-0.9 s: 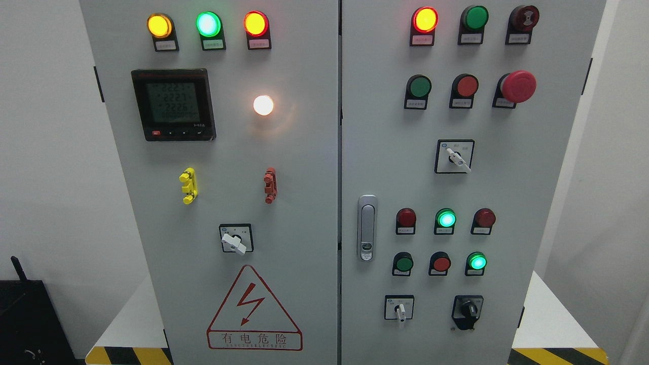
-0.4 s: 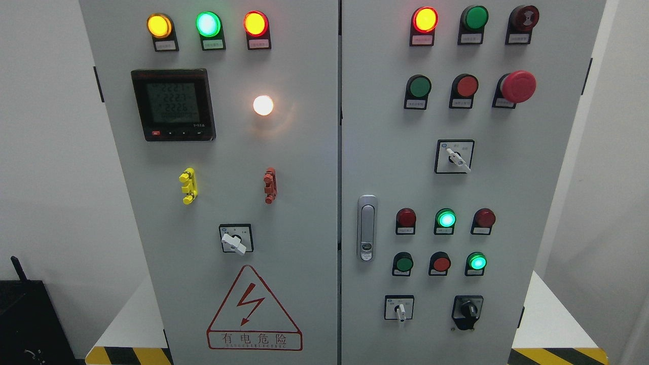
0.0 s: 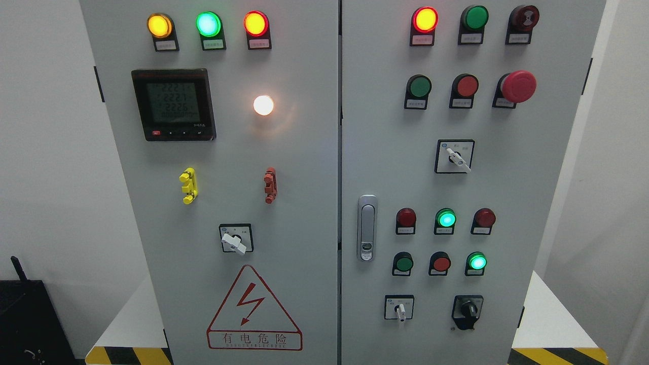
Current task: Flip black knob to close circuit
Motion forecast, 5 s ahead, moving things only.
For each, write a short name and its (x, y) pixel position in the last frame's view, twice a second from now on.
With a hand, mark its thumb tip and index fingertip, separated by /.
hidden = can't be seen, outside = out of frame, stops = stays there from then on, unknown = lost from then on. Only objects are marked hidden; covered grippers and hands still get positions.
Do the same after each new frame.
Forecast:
right robot hand: outside outside outside outside outside (438, 364)/(484, 359) (445, 359)/(488, 348) (451, 348)/(492, 337) (456, 340)/(497, 331) (465, 331)/(504, 325) (468, 326)/(508, 322)

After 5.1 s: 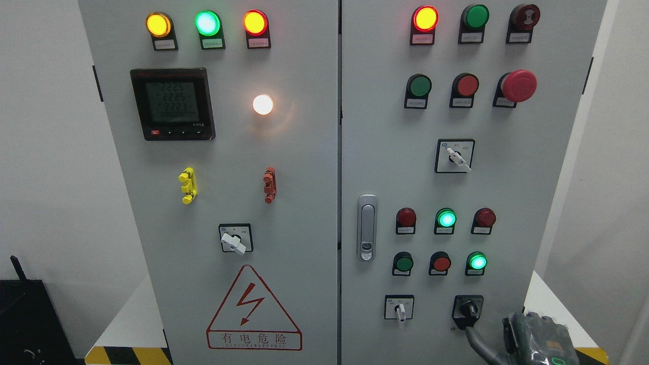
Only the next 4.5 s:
right robot hand: (469, 325)/(509, 321) (467, 324)/(509, 320) (463, 323)/(506, 318) (462, 322)/(504, 317) (463, 321)/(505, 317) (470, 323)/(511, 318) (474, 324)/(514, 319) (469, 324)/(509, 321) (462, 343)/(497, 338) (457, 358)/(488, 352)

